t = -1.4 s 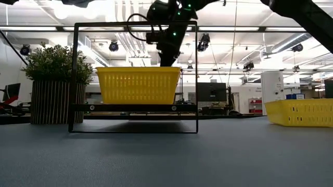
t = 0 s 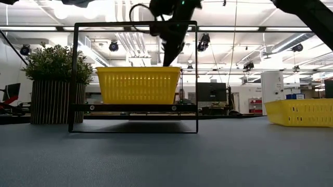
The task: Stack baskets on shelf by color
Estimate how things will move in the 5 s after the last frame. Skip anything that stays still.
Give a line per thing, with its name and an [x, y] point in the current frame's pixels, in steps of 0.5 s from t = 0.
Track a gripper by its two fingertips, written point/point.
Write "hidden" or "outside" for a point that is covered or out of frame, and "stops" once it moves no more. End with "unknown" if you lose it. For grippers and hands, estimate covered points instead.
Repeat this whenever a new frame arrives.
yellow plastic basket: [303, 113] [303, 113] [303, 113] [303, 113] [303, 113] [303, 113] [291, 112] [250, 76] [203, 37] [165, 29] [145, 43]
right gripper: [164, 69]/[166, 68] [190, 54]/[193, 54] [216, 39]/[219, 39] [245, 55]/[247, 55] [263, 85]/[271, 85] [264, 107]/[276, 106] [265, 110]/[270, 109] [235, 70]/[238, 69] [197, 26]/[199, 25] [161, 19]/[164, 18] [143, 31]/[146, 31]

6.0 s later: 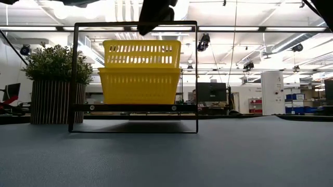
yellow plastic basket: [142, 60] [142, 60] [142, 59] [142, 59] [141, 68] [140, 78] [139, 82] [139, 82] [138, 82] [136, 82] [135, 82]
left gripper: outside outside outside outside outside outside outside [109, 23]/[107, 21] [102, 42]/[101, 30] [93, 69]/[93, 45] [96, 78]/[100, 52]
right gripper: [142, 35]/[144, 34] [135, 42]/[138, 41] [130, 35]/[133, 34] [130, 40]/[133, 39] [135, 46]/[138, 46] [140, 52]/[142, 53] [159, 53]/[162, 54] [189, 50]/[192, 50] [192, 61]/[194, 61] [179, 77]/[181, 77] [178, 77]/[181, 77]

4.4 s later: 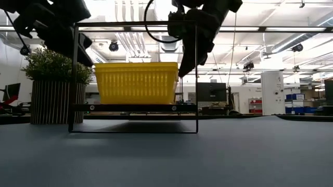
orange plastic basket: hidden hidden hidden hidden hidden hidden hidden [330, 114] [311, 88] [290, 45] [247, 25]
left gripper: [93, 66]/[92, 43] [94, 80]/[99, 53] [100, 60]/[102, 42] [104, 37]/[104, 29] [108, 16]/[108, 14] [112, 6]/[112, 4] [113, 8]/[113, 6] outside outside outside outside
right gripper: [180, 77]/[182, 77] [177, 77]/[180, 77] outside outside outside outside outside outside [329, 98]/[324, 95] [306, 58]/[305, 55] [247, 29]/[249, 27]

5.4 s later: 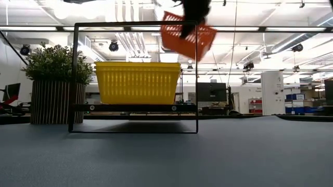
orange plastic basket: [188, 36] [162, 62] [160, 64] [153, 62] [152, 62] hidden hidden hidden hidden hidden hidden
left gripper: outside [106, 2]/[106, 0] [106, 2]/[106, 0] [105, 3]/[105, 0] [105, 3]/[105, 1] [105, 3]/[105, 1] [105, 4]/[105, 1] [96, 4]/[96, 1] [78, 1]/[77, 0] [71, 6]/[70, 4] [73, 22]/[73, 19]
right gripper: [182, 38]/[184, 37] [159, 65]/[162, 64] [158, 66]/[160, 65] [149, 67]/[152, 66] [147, 68]/[150, 66] [147, 66]/[150, 65] [147, 64]/[150, 64] [149, 42]/[151, 42] [166, 24]/[167, 23] [196, 28]/[197, 26] [227, 39]/[228, 37]

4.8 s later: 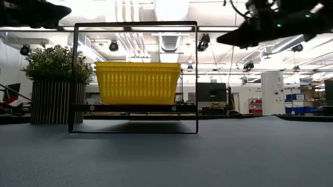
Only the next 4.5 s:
left gripper: [71, 11]/[71, 9] [76, 38]/[75, 35] [78, 42]/[78, 40] [80, 46]/[80, 43] stops
right gripper: [216, 41]/[217, 38] [245, 36]/[245, 34] [253, 31]/[254, 27] [259, 26]/[260, 23] [258, 29]/[259, 25] stops

